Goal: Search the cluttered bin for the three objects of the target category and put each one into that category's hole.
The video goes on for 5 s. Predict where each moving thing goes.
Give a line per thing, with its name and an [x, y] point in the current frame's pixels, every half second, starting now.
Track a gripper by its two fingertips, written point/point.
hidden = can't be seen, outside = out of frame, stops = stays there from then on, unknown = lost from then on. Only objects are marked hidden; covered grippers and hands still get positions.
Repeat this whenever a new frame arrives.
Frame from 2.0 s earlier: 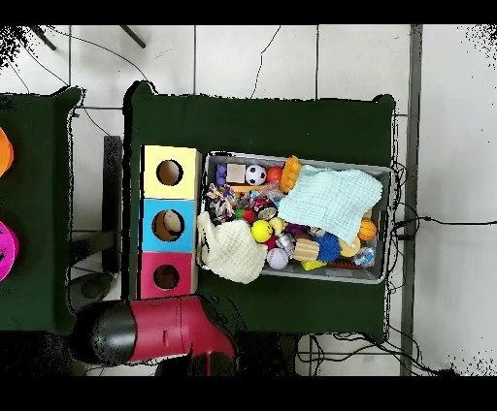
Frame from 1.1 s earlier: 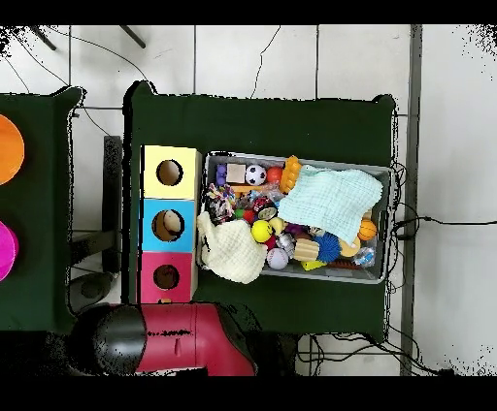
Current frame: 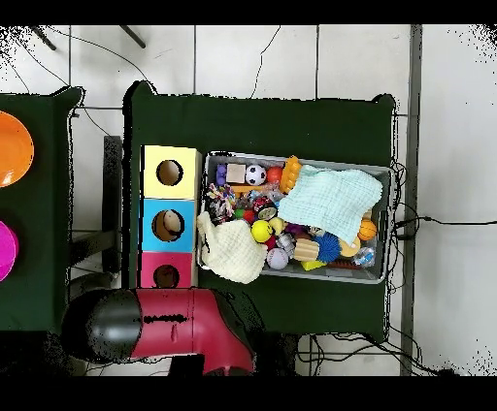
robot gripper: [144, 302]/[163, 302] [144, 293]/[163, 293] [147, 286]/[166, 286] [151, 281]/[170, 281] [153, 279]/[172, 279] [155, 277]/[174, 277] [155, 277]/[177, 277] [159, 274]/[187, 274] [190, 263]/[218, 263] [219, 251]/[247, 251] [247, 237]/[275, 237]

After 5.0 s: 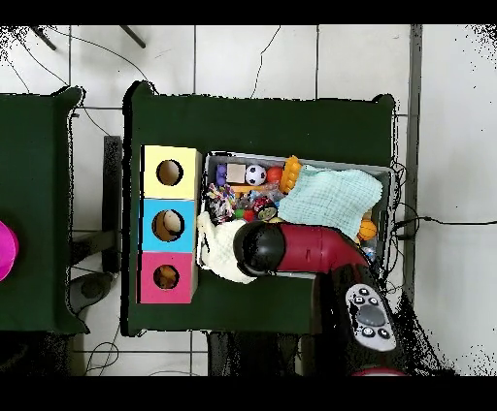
cream ball: [276, 226] hidden hidden hidden hidden hidden hidden hidden [278, 216] hidden hidden
robot gripper: [247, 237]/[275, 237] [253, 229]/[281, 229] [255, 225]/[283, 225] [258, 225]/[286, 225] [259, 226]/[287, 226] [262, 224]/[290, 224] [267, 217]/[295, 217] [272, 207]/[300, 207] [274, 204]/[302, 204] [273, 207]/[301, 207] [273, 208]/[301, 208]

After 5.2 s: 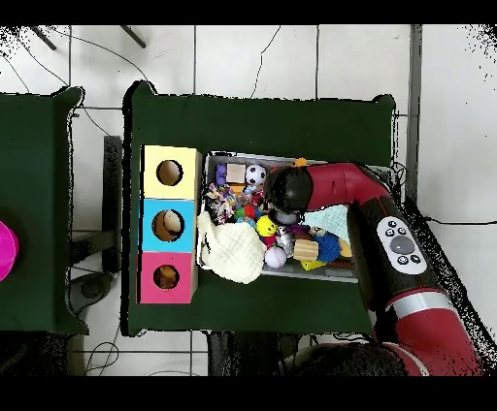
robot gripper: [273, 208]/[301, 208] [275, 206]/[302, 206] [276, 205]/[304, 205] [277, 204]/[305, 204] [278, 204]/[306, 204] [280, 205]/[308, 205] [285, 209]/[313, 209] [288, 209]/[315, 207] [301, 209]/[328, 205] [314, 202]/[341, 198] [321, 196]/[349, 192]

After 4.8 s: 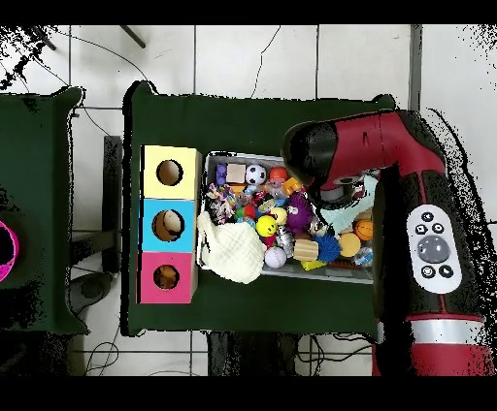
robot gripper: [320, 197]/[348, 193] [322, 195]/[349, 192] [330, 190]/[358, 188] [332, 190]/[360, 188] [318, 195]/[346, 193] [296, 203]/[324, 203] [281, 210]/[309, 210] [272, 211]/[300, 211] [268, 213]/[296, 213] [268, 216]/[296, 216] [270, 219]/[298, 219]

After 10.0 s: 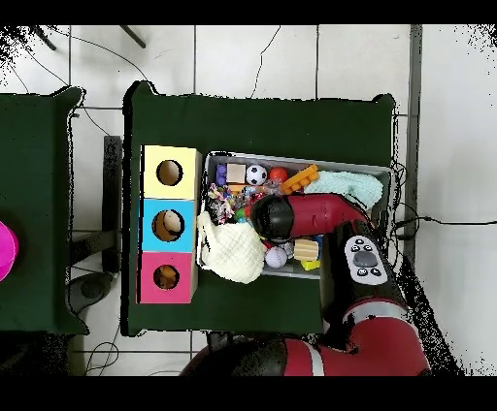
robot gripper: [262, 219]/[290, 219] [263, 219]/[290, 219] [268, 219]/[285, 219] [269, 219]/[286, 219] [271, 221]/[288, 221] [273, 222]/[290, 222] [257, 226]/[274, 226] [210, 244]/[228, 244] [172, 263]/[191, 263] [158, 271]/[176, 271] [157, 275]/[175, 275]

